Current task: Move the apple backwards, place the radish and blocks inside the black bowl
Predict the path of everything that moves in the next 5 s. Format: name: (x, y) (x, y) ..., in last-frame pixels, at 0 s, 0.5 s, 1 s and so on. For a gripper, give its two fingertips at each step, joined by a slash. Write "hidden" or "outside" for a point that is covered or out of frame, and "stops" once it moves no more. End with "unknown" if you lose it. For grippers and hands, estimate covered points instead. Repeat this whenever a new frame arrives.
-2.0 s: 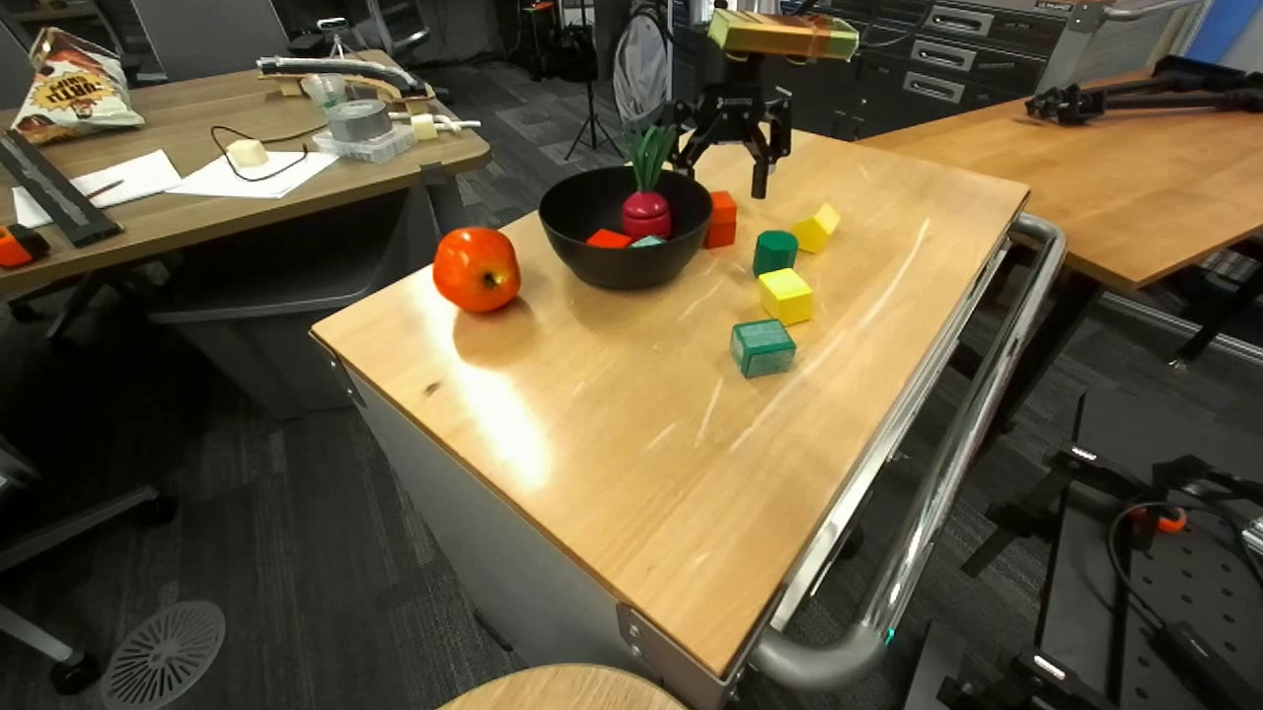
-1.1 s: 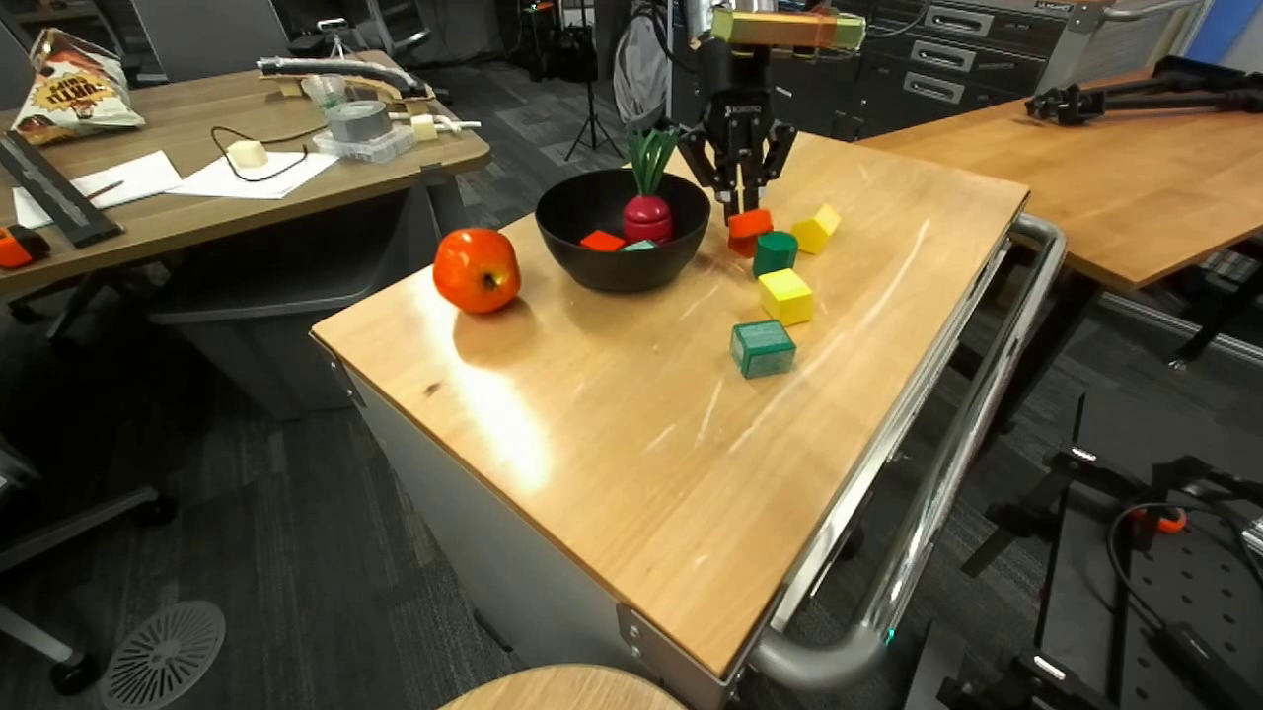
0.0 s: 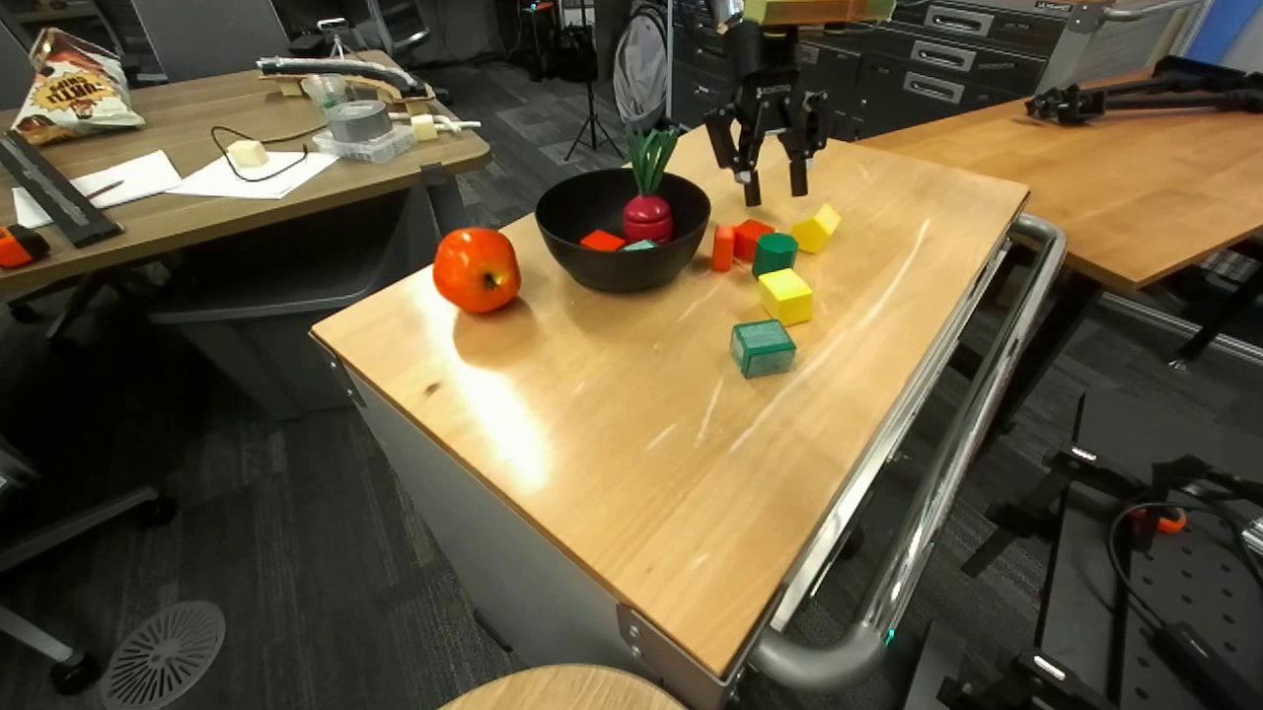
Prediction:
yellow angled block: (815, 229) (815, 229) (815, 229) (815, 229) (815, 229) (815, 229) (815, 229) (815, 229) (813, 229) (794, 209) (742, 94)
gripper: (801, 199)/(760, 209) (875, 181)/(804, 205) (892, 152)/(838, 189) (895, 128)/(848, 169) (843, 128)/(816, 166) (811, 144)/(802, 173) (816, 171)/(809, 199) (826, 195)/(823, 223) (832, 231)/(831, 249) (814, 214)/(813, 230) (765, 95)/(762, 115)

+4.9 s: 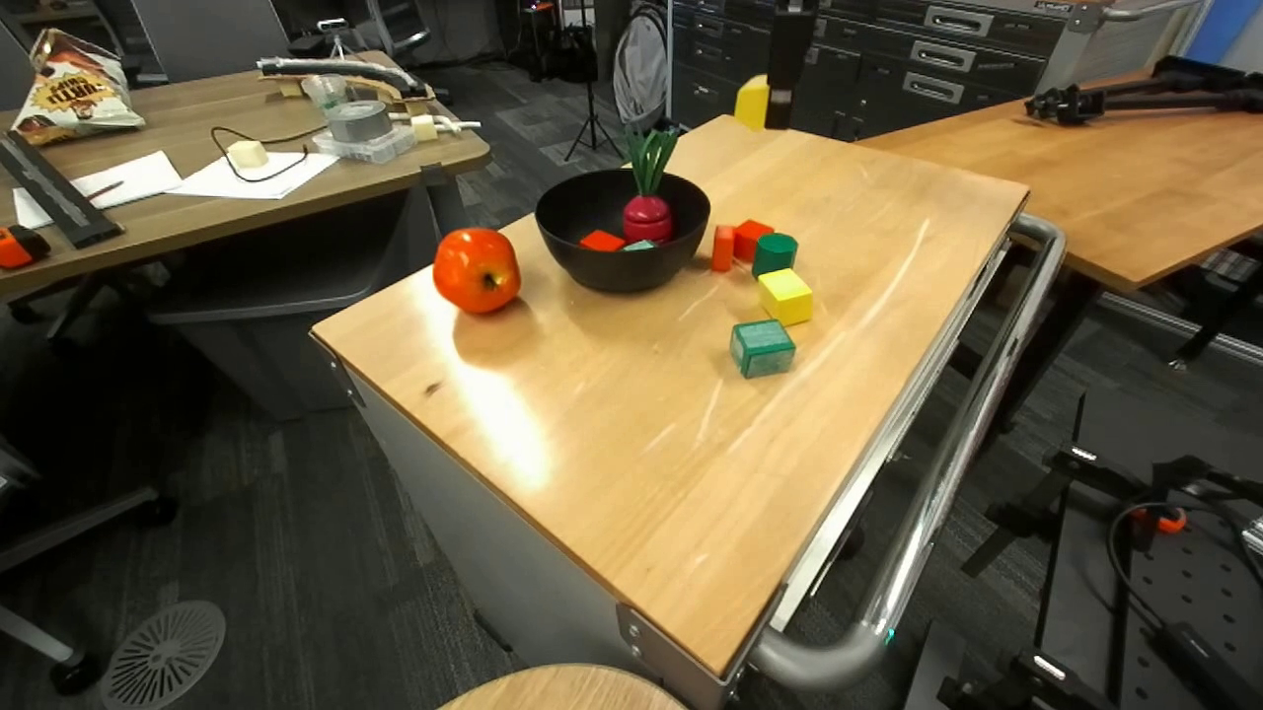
red cube: (754, 241) (754, 241) (754, 241) (754, 241) (754, 241) (754, 241) (754, 241) (754, 241) (750, 242) (740, 248) (724, 255)
yellow angled block: (758, 103) (667, 91) (639, 181) (676, 203) (663, 237) stops
gripper: (779, 112)/(777, 130) (680, 94)/(670, 124) (663, 176)/(654, 206) (684, 149)/(675, 194) (762, 137)/(760, 171) (805, 162)/(811, 187) (789, 191)/(786, 221) (775, 204)/(771, 237) (777, 226)/(776, 259) (767, 257)/(767, 288) (765, 273)/(763, 290)

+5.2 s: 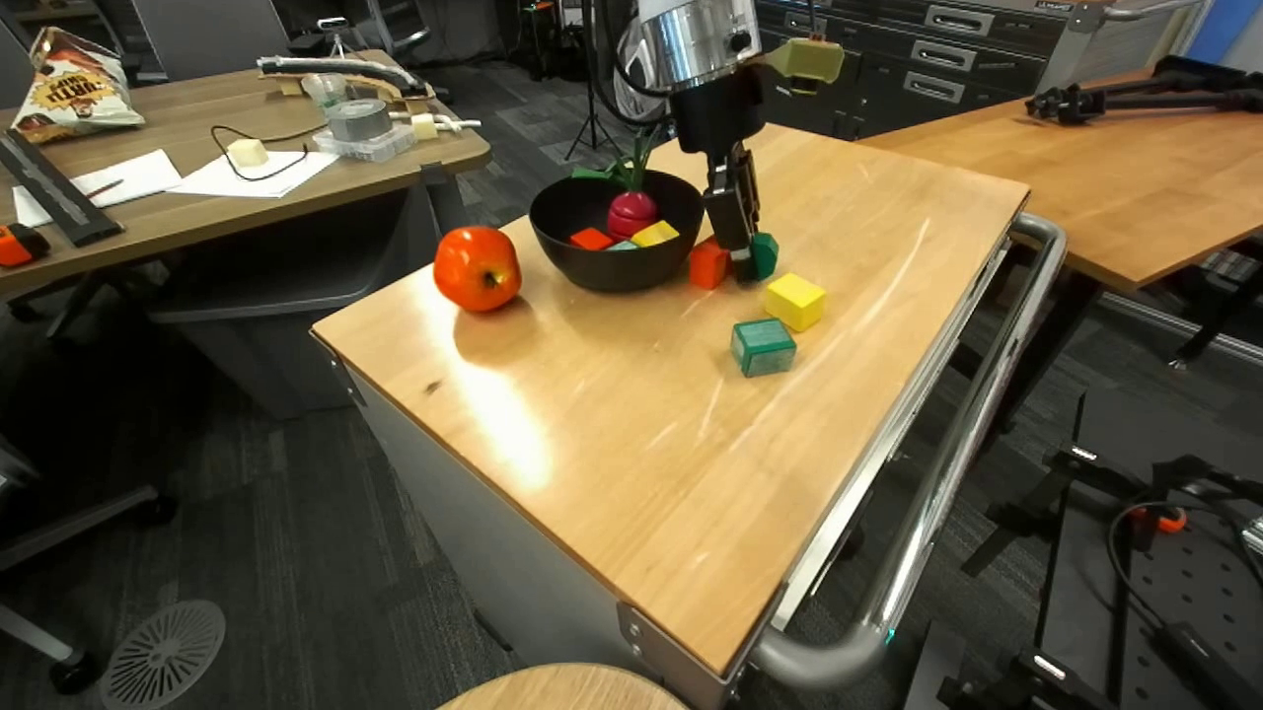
toy radish with green leaves: (628, 199) (626, 199) (626, 200) (626, 201) (622, 201) (588, 199) stops
green cylinder block: (756, 256) (745, 138) (714, 149) (681, 168) (665, 199) (641, 217) stops
gripper: (753, 265)/(750, 282) (735, 145)/(730, 165) (671, 80)/(665, 114) (673, 163)/(667, 196) (659, 157)/(654, 195) (691, 122)/(692, 176) (669, 150)/(667, 194) (676, 125)/(674, 160) (680, 140)/(679, 176) (738, 142)/(758, 168) (750, 186)/(770, 206)

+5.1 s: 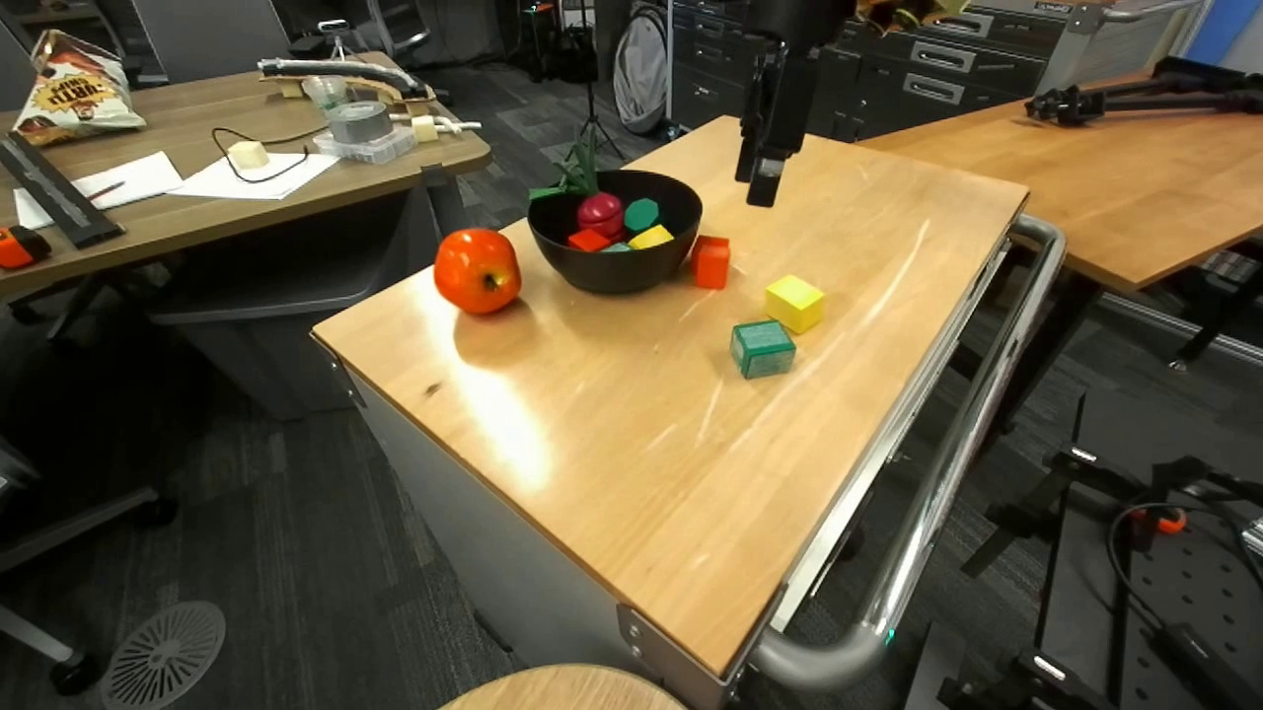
black bowl: (614, 229) (614, 229) (614, 229) (612, 229) (602, 227) (593, 227) stops
flat orange block: (710, 266) (710, 266) (710, 267) (710, 265) (705, 236) (674, 176) (588, 128) (593, 189) (596, 224) stops
red cube: (710, 254) (710, 254) (710, 255) (709, 252) (704, 223) (670, 159) (580, 105) (585, 176) (587, 220) stops
yellow angled block: (651, 241) (651, 241) (651, 241) (649, 241) (637, 241) (627, 240) stops
red block: (588, 241) (588, 241) (588, 241) (586, 240) (577, 239) (568, 238) stops
gripper: (746, 185)/(760, 208) (716, 200)/(710, 245) (722, 232)/(707, 283) (718, 250)/(706, 296) (708, 254)/(700, 285) (685, 147)/(680, 181) (583, 110)/(577, 149) (578, 173)/(573, 211) (628, 166)/(623, 219) (731, 145)/(741, 177) (761, 182)/(763, 218)

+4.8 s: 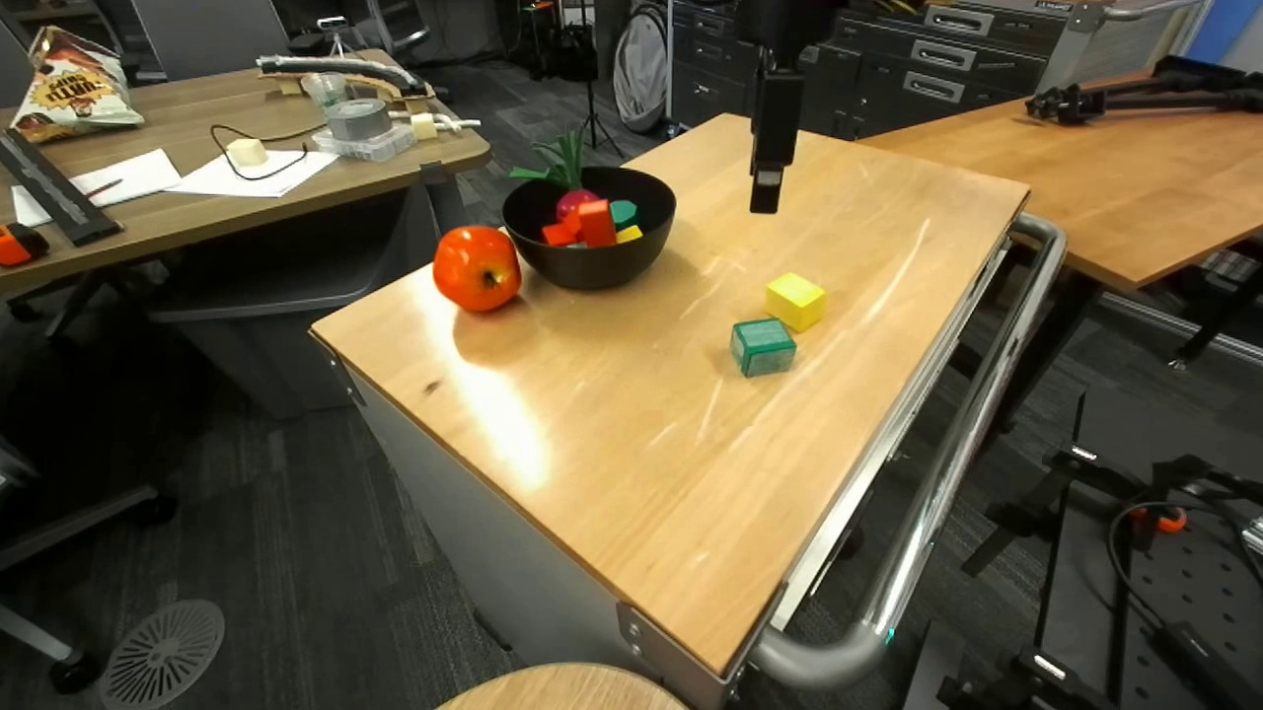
yellow cube: (793, 302) (793, 302) (793, 302) (793, 302) (793, 305) (772, 245) (744, 162) (661, 45) (602, 71) (614, 156) (630, 189)
gripper: (760, 179)/(764, 215) (792, 205)/(798, 238) (833, 217)/(846, 248) (808, 242)/(804, 301) (808, 278)/(800, 339) (799, 297)/(793, 326) (760, 216)/(755, 248) outside/(669, 39) (600, 70)/(603, 105) (624, 173)/(632, 198) (630, 156)/(658, 190)

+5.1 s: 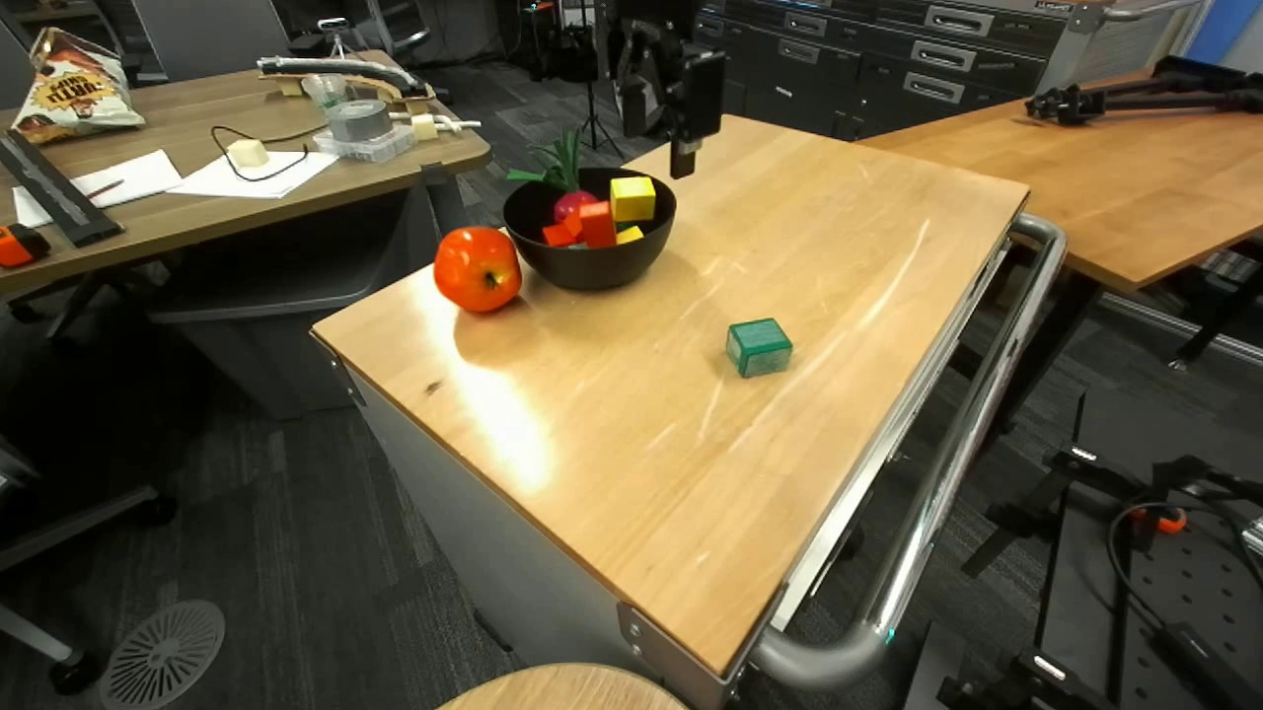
gripper: (635, 140)/(679, 176) (710, 122)/(794, 152) (792, 192)/(876, 220) (834, 238)/(919, 274) (742, 287)/(811, 341) (747, 327)/(806, 381) (763, 345)/(783, 367) (773, 345)/(789, 365) (788, 342)/(791, 345) (786, 235)/(804, 259) (743, 240)/(801, 298)

